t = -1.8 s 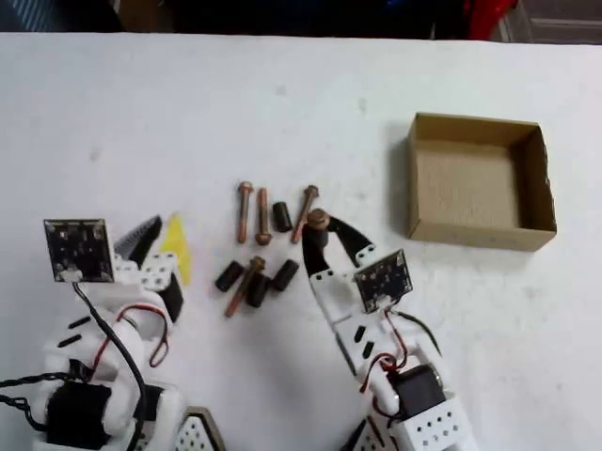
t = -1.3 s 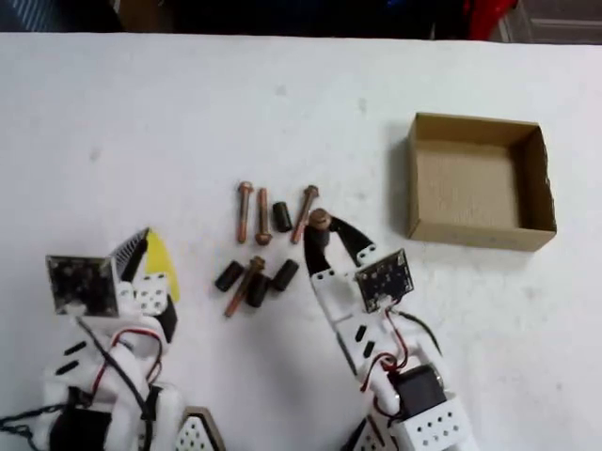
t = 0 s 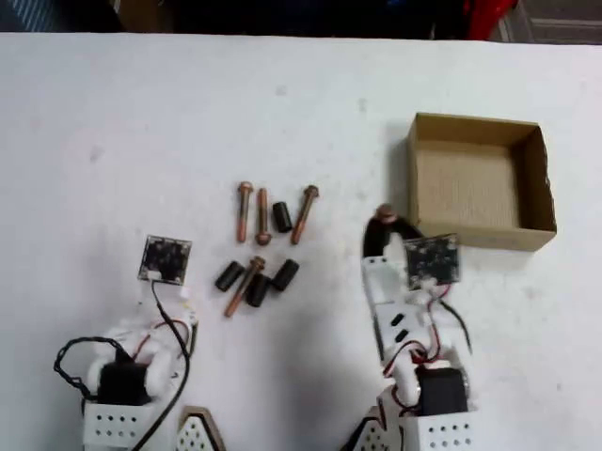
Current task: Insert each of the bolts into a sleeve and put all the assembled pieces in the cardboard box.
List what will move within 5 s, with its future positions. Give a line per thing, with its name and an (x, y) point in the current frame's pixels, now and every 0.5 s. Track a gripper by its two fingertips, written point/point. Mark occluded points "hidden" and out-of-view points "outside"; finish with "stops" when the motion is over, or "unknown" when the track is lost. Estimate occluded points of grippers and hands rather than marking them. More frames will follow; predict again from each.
copper bolt: (385, 220) hidden hidden hidden hidden hidden (430, 170) hidden hidden hidden (420, 168)
black sleeve: (383, 231) hidden hidden hidden hidden hidden hidden hidden hidden hidden (419, 158)
right gripper: (373, 220)/(396, 218) (407, 187)/(429, 187) (441, 155)/(463, 156) (443, 153)/(464, 154) (438, 158)/(457, 160) (434, 162)/(456, 163) (435, 148)/(468, 150) (416, 136)/(448, 134) (391, 135)/(424, 127) (353, 178)/(387, 163) (325, 218)/(355, 203)

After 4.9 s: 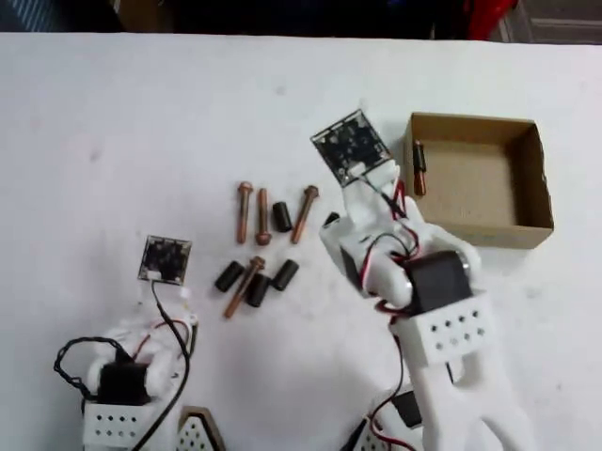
black sleeve: (281, 217) (281, 217) hidden (281, 217) (281, 217) (281, 217) (285, 218) (290, 218) hidden (342, 214) (362, 232)
left gripper: (166, 297)/(171, 298) (165, 297)/(170, 298) (153, 295)/(159, 296) stops
right gripper: (332, 215)/(362, 200) (299, 228)/(325, 214) (279, 218)/(305, 205) (269, 212)/(294, 200) (268, 217)/(293, 207) (270, 218)/(293, 209) (277, 218)/(295, 210) (286, 196)/(303, 189) (296, 144)/(315, 136) (320, 191)/(343, 182) (348, 233)/(372, 224)

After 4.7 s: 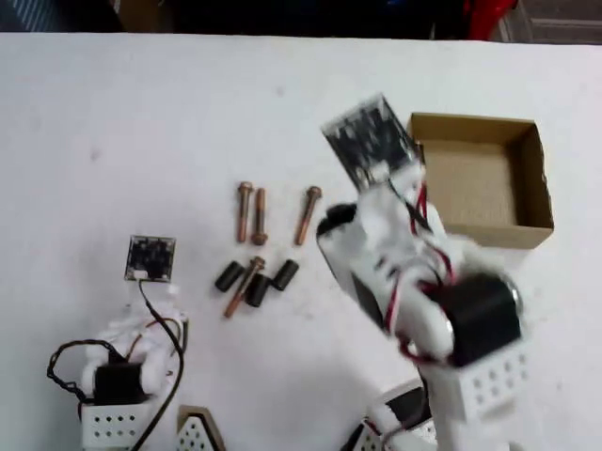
black sleeve: (342, 214) (374, 244) (385, 253) (382, 256) (371, 256) (368, 261) (366, 266) stops
left gripper: (153, 295)/(159, 296) (153, 295)/(159, 296) (153, 295)/(159, 296) (153, 295)/(159, 296) (153, 293)/(158, 294) (148, 277)/(154, 278) (149, 258)/(158, 259) (187, 242)/(221, 247) (213, 211)/(253, 215) (223, 198)/(259, 200) (231, 194)/(261, 196)
right gripper: (329, 215)/(353, 205) (360, 245)/(385, 237) (370, 250)/(395, 243) (369, 252)/(392, 245) (359, 252)/(382, 246) (355, 256)/(378, 250) (355, 261)/(377, 255) stops

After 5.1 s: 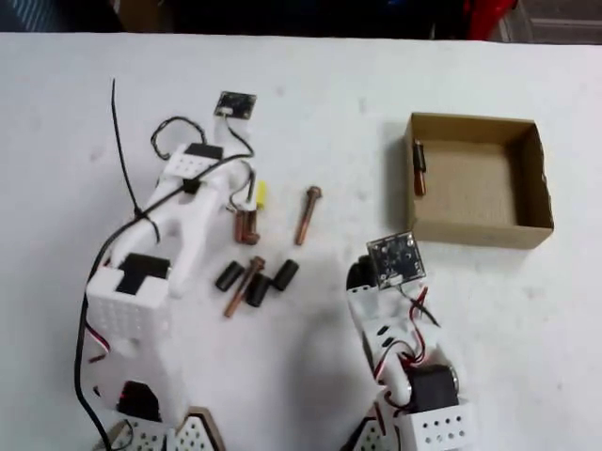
black sleeve: (366, 269) (366, 269) (366, 269) (366, 269) (366, 269) (366, 269) (354, 261) (315, 251) (299, 240) stops
copper bolt: (241, 211) (238, 211) (238, 211) (236, 211) (216, 211) (213, 215) (208, 204) (203, 228) (212, 194) (256, 169) (275, 174)
left gripper: (232, 195)/(262, 196) (226, 192)/(256, 194) (220, 185)/(251, 186) (213, 195)/(246, 197) (212, 196)/(227, 197) (211, 198)/(223, 200) (206, 185)/(219, 188) (201, 203)/(215, 205) (208, 178)/(223, 181) (251, 157)/(267, 160) (270, 162)/(286, 165)
right gripper: (355, 264)/(376, 258) (355, 264)/(376, 258) (355, 264)/(376, 258) (355, 264)/(376, 258) (355, 264)/(376, 258) (355, 264)/(376, 258) (341, 256)/(363, 249) (302, 244)/(322, 234) (287, 236)/(308, 224) stops

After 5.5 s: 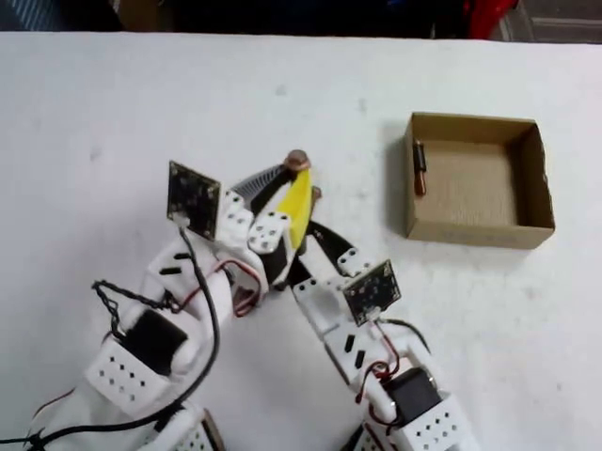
black sleeve: (298, 238) (299, 238) (299, 238) hidden hidden hidden hidden (313, 225) (314, 225) (315, 225) (328, 224)
copper bolt: (295, 180) (297, 187) (299, 192) (302, 203) (304, 211) (307, 214) (309, 216) (312, 218) (314, 218) (314, 221) (328, 218)
left gripper: (290, 167)/(307, 171) (292, 174)/(309, 177) (293, 179)/(310, 183) (297, 192)/(313, 196) (298, 200)/(315, 204) (298, 201)/(317, 208) (297, 201)/(320, 210) (296, 200)/(323, 213) (293, 201)/(324, 216) (286, 198)/(325, 215) (242, 193)/(274, 204)
right gripper: (285, 232)/(308, 221) (286, 232)/(309, 221) (288, 231)/(310, 220) (295, 228)/(317, 218) (296, 228)/(318, 219) (297, 228)/(320, 218) (299, 227)/(323, 218) (300, 226)/(326, 217) (300, 224)/(328, 216) (300, 224)/(328, 215) (315, 217)/(341, 211)

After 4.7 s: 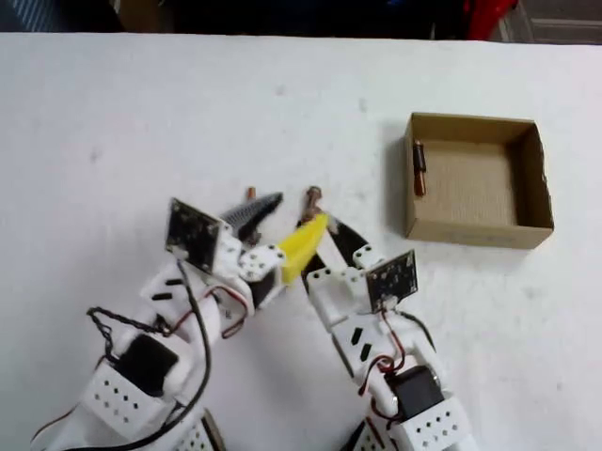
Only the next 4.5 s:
black sleeve: (314, 225) (338, 223) (338, 223) (339, 225) (339, 226) (339, 226) (338, 236) (364, 239) (405, 223) hidden
copper bolt: (313, 224) (339, 214) (339, 215) (340, 216) (340, 218) (340, 218) (339, 225) (365, 228) (407, 210) (445, 171)
left gripper: (282, 195)/(325, 214) (214, 192)/(240, 196) (173, 217)/(178, 219) (152, 234)/(156, 235) (134, 246)/(139, 246) (157, 266)/(163, 267) (163, 291)/(168, 292) stops
right gripper: (300, 224)/(328, 215) (325, 212)/(350, 208) (326, 213)/(351, 208) (326, 215)/(351, 210) (326, 216)/(351, 211) (326, 216)/(351, 211) (326, 225)/(350, 220) (353, 229)/(375, 225) (394, 209)/(419, 205) (433, 170)/(456, 169)

